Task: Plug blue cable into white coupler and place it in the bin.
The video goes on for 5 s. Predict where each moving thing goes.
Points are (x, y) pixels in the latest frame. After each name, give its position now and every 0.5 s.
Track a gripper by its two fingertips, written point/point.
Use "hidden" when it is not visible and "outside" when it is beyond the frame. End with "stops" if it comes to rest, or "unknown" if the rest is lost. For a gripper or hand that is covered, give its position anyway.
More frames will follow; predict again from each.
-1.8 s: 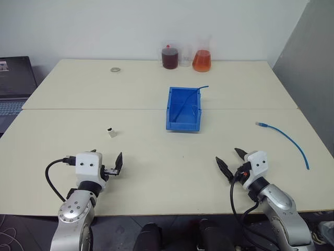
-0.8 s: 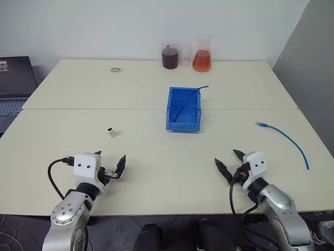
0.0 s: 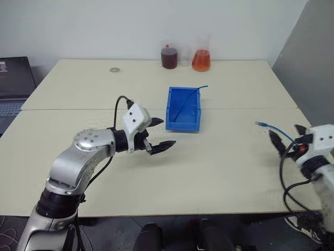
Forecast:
blue ethernet cable: (287, 137) (285, 135) (285, 135) (282, 135) (265, 149) (198, 156) (187, 158) (180, 159) (180, 159) (180, 159) (186, 158)
left gripper: (164, 121)/(176, 141) (183, 126)/(193, 148) (184, 126)/(194, 147) (183, 127)/(193, 149) (166, 136)/(175, 156) (137, 164)/(148, 182) (131, 161)/(143, 177) (133, 160)/(145, 176) (144, 160)/(153, 177) (148, 159)/(153, 170) (156, 164)/(159, 168)
right gripper: (269, 130)/(294, 124) (284, 137)/(295, 134) (283, 139)/(286, 137) (285, 141)/(287, 139) (268, 151)/(269, 149) (203, 157)/(204, 155) (192, 160)/(194, 154) (189, 171)/(191, 155) (194, 181)/(195, 156) (194, 179)/(195, 154) (193, 176)/(196, 151)

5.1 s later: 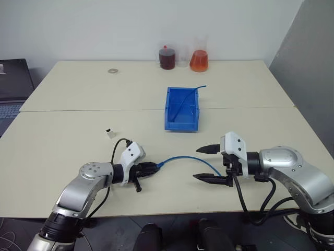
blue ethernet cable: (188, 157) (204, 145) (206, 144) (207, 143) (206, 146) (205, 150) (206, 149) (213, 147) stops
left gripper: (158, 165)/(160, 168) (175, 151)/(177, 154) (175, 152)/(177, 156) (175, 153)/(177, 157) (175, 154)/(176, 158) (174, 161)/(176, 165) (168, 154)/(171, 171) (137, 145)/(151, 160) (93, 141)/(118, 142) (94, 137)/(119, 136) (95, 133)/(119, 131)
right gripper: (193, 175)/(196, 151) (194, 189)/(197, 165) (184, 170)/(190, 152) (175, 163)/(182, 146) (175, 158)/(176, 154) (175, 163)/(176, 159) (178, 161)/(179, 157) (186, 158)/(186, 154) stops

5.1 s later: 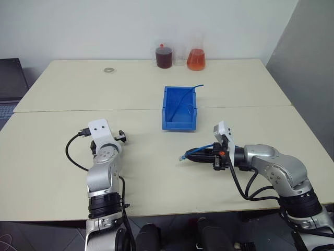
blue ethernet cable: (212, 145) (212, 145) (212, 146) (216, 150) (216, 151) (205, 150) (195, 151) (188, 152) (182, 154) (180, 152) (178, 150)
white coupler: hidden hidden hidden (150, 159) (160, 173) (160, 173) (160, 174) (159, 175) stops
left gripper: (95, 133)/(119, 131) (102, 133)/(112, 132) (102, 134)/(111, 134) (149, 156)/(157, 164) (161, 168)/(164, 179) (161, 169)/(164, 180) (161, 170)/(164, 181) stops
right gripper: (185, 156)/(186, 152) (184, 156)/(185, 153) (185, 157)/(186, 153) (189, 161)/(189, 157) (188, 163)/(189, 158) (179, 164)/(179, 160) (170, 167)/(171, 163) (165, 170)/(165, 165) (160, 172)/(161, 167) stops

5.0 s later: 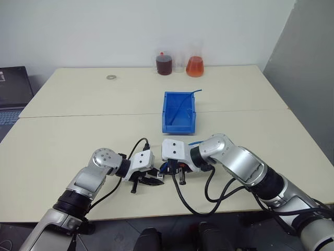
blue ethernet cable: (178, 150) (179, 150) (178, 149) (177, 150) (176, 151) (174, 152) (173, 153) (172, 155) stops
white coupler: (160, 177) (161, 177) (161, 178) (160, 179) (160, 179) (159, 180) (159, 181) (158, 183) stops
left gripper: (161, 173)/(164, 184) (161, 173)/(165, 184) (161, 174)/(165, 184) (161, 174)/(164, 185) (160, 175)/(164, 185) (160, 175)/(164, 185) (159, 176)/(164, 187) (159, 178)/(163, 189) (158, 180)/(162, 191) stops
right gripper: (160, 172)/(161, 167) (161, 173)/(161, 168) (160, 173)/(161, 169) (159, 174)/(160, 169) (158, 174)/(159, 170) (157, 175)/(158, 170) (156, 176)/(157, 171) (156, 178)/(156, 174) stops

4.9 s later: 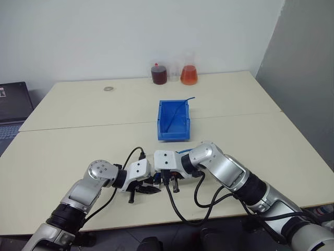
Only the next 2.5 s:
blue ethernet cable: (171, 157) (178, 155) (202, 120) (197, 92) (193, 92) (190, 92)
white coupler: (157, 185) (157, 183) (177, 141) (173, 112) (177, 116) (182, 121)
left gripper: (158, 180)/(161, 191) (157, 176)/(160, 193) (142, 142)/(152, 154) (150, 118)/(166, 134) (152, 118)/(169, 134) (154, 117)/(171, 133)
right gripper: (154, 181)/(155, 176) (157, 179)/(158, 174) (179, 134)/(180, 130) (178, 102)/(179, 99) (192, 91)/(197, 88) (206, 79)/(215, 76)

